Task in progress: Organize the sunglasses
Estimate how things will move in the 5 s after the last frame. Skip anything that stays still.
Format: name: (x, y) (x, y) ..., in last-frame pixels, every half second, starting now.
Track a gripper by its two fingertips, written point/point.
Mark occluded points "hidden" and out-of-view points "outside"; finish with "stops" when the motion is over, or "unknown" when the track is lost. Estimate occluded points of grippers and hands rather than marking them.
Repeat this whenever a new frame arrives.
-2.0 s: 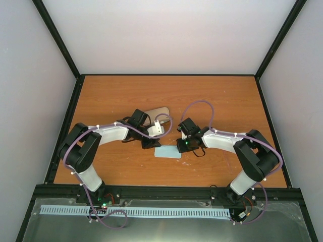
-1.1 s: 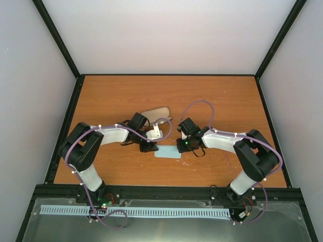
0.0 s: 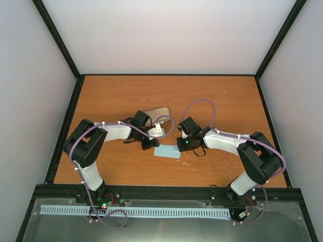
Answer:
light blue cleaning cloth: (167, 151) (167, 149) (167, 149) (167, 149) (167, 148) (167, 141) (166, 130) (164, 123) (162, 121) (160, 120) (159, 119)
robot's left gripper: (159, 145)/(159, 145) (159, 143)/(159, 144) (159, 142)/(159, 142) (159, 142)/(159, 142) (159, 142)/(159, 142) (159, 137)/(159, 137) (157, 127)/(157, 127) (158, 119)/(158, 119) (155, 118)/(155, 118) (152, 116)/(152, 116) (150, 117)/(151, 117)
robot's right gripper: (180, 146)/(180, 146) (179, 142)/(180, 142) (176, 146)/(182, 145) (174, 145)/(178, 144) (176, 145)/(176, 145) (176, 139)/(177, 139) (172, 125)/(173, 125) (171, 120)/(171, 120) (168, 117)/(168, 117) (165, 114)/(166, 114) (163, 114)/(163, 114)

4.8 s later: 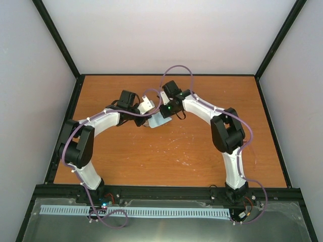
robot's left gripper: (150, 116)/(151, 117) (148, 117)/(148, 117) (148, 117)/(148, 117) (148, 118)/(148, 118) (147, 113)/(148, 113) (147, 113)/(147, 113) (146, 112)/(147, 114) (145, 110)/(147, 113) (145, 105)/(147, 108) (145, 99)/(147, 102) (136, 95)/(139, 98)
robot's right gripper: (163, 114)/(163, 114) (163, 113)/(164, 113) (162, 114)/(162, 114) (163, 115)/(163, 115) (162, 111)/(162, 111) (163, 112)/(163, 112) (162, 112)/(163, 111) (161, 112)/(167, 110) (163, 106)/(172, 104) (210, 111)/(221, 115) (231, 145)/(239, 154)

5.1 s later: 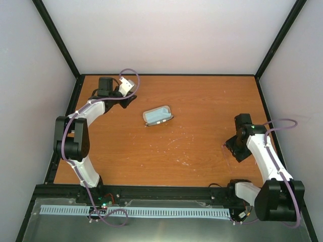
pink sunglasses: (239, 150) (239, 150) (239, 150) (239, 150) (230, 145) (215, 133) (208, 130) (208, 130) (208, 130) (206, 125) (194, 114)
robot's left gripper: (134, 94)/(137, 97) (133, 94)/(136, 97) (132, 95)/(135, 98) (132, 97)/(135, 99) (132, 98)/(135, 101) (132, 99)/(135, 102) (131, 98)/(135, 102) (131, 99)/(134, 103) (130, 100)/(134, 104) (130, 100)/(134, 104) (138, 83)/(140, 85)
robot's right gripper: (230, 149)/(238, 158) (235, 139)/(241, 147) (235, 147)/(235, 147) (231, 150)/(231, 151) (219, 144)/(219, 144) (206, 125)/(207, 125) (207, 112)/(214, 114) (211, 123)/(220, 122) (213, 126)/(220, 125) (214, 124)/(214, 124) (200, 107)/(200, 107)

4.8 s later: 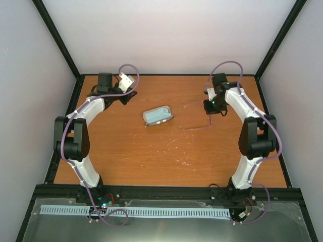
pink sunglasses: (202, 114) (178, 112) (170, 106) (164, 103) (169, 108) (168, 88) (157, 91) (157, 105) (164, 109) (168, 105) (164, 105)
robot's left gripper: (134, 90)/(136, 93) (157, 84)/(158, 86) (163, 83)/(164, 85) (170, 93)/(170, 95) (156, 74)/(158, 77) (155, 94)/(155, 94) (158, 107)/(158, 107) (160, 105)/(160, 105) (142, 80)/(145, 88) (132, 83)/(135, 89) (128, 88)/(131, 92)
robot's right gripper: (207, 113)/(208, 113) (183, 111)/(183, 111) (173, 105)/(173, 105) (166, 99)/(166, 99) (171, 107)/(171, 107) (171, 86)/(171, 86) (156, 92)/(156, 92) (157, 99)/(157, 99) (165, 108)/(165, 108) (166, 101)/(166, 101) (164, 101)/(164, 101)

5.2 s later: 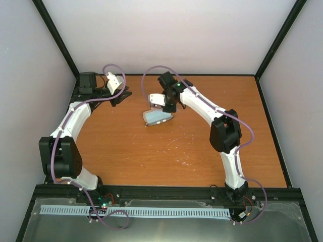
pink sunglasses: (162, 105) (158, 114) (157, 113) stops
robot's right gripper: (164, 108)/(164, 107) (160, 115)/(160, 115) (160, 110)/(160, 110) (157, 109)/(157, 108) (157, 114)/(157, 113) (157, 116)/(157, 115) (157, 117)/(156, 115) (157, 116)/(156, 113) (157, 109)/(157, 107) (159, 99)/(159, 98) (182, 88)/(182, 87)

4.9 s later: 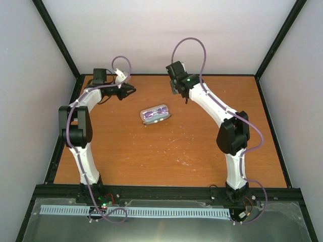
robot's left gripper: (133, 88)/(135, 90) (140, 96)/(141, 98) (143, 106)/(144, 108) (144, 111)/(145, 113) (144, 114)/(146, 115) stops
robot's right gripper: (182, 84)/(183, 84) (183, 127)/(183, 127) (174, 132)/(174, 132) (171, 127)/(172, 128) (181, 116)/(182, 116) (170, 96)/(170, 96) (164, 102)/(164, 102) (162, 103)/(162, 103) (160, 103)/(160, 103) (159, 105)/(159, 105) (174, 107)/(174, 107)

